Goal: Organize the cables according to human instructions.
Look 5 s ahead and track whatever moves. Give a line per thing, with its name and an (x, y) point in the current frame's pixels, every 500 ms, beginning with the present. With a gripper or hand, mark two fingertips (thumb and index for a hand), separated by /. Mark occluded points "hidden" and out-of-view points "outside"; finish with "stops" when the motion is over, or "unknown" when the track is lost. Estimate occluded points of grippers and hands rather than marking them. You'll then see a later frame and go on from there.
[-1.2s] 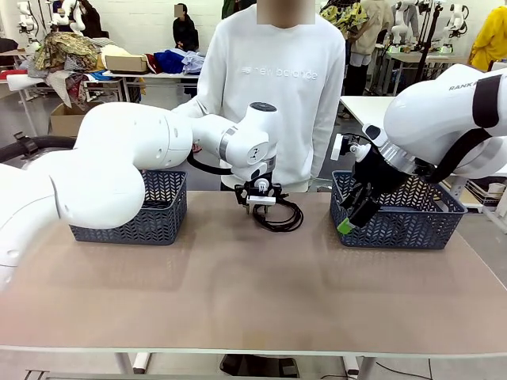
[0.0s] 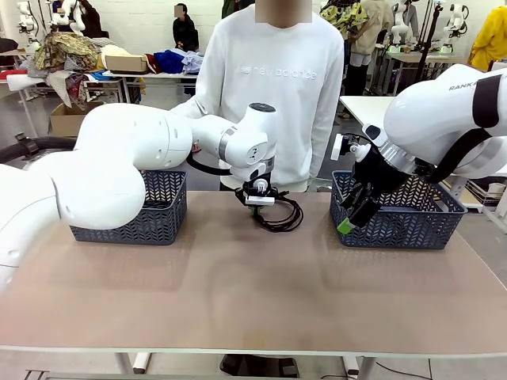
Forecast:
coiled black cable: (278, 215) (276, 199) (268, 182) (240, 171) (237, 174) (235, 173) (205, 172) (174, 173) (152, 175) (148, 177) (146, 183)
hand on the left: outside outside (212, 179)/(208, 186) (219, 196)/(215, 203) outside outside outside outside outside outside outside
robot's left gripper: (253, 213)/(257, 212) (251, 201)/(255, 200) (246, 190)/(249, 188) (216, 185)/(219, 183) (213, 188)/(215, 186) (213, 189)/(216, 187) (185, 182)/(187, 180) (145, 189)/(148, 187) (128, 192)/(131, 190) (128, 193)/(129, 191) (124, 196)/(132, 187)

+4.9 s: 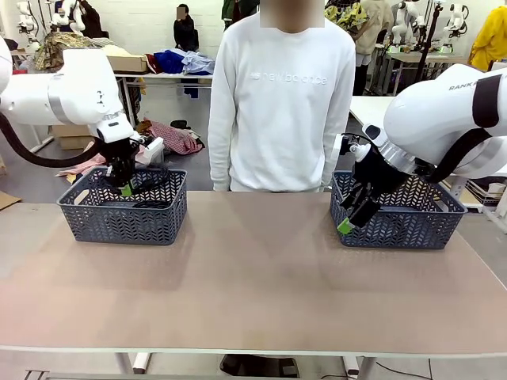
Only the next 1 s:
coiled black cable: (147, 181) (146, 191) (145, 200)
robot's left gripper: (125, 196)/(131, 188) (121, 195)/(134, 180) (121, 194)/(135, 177)

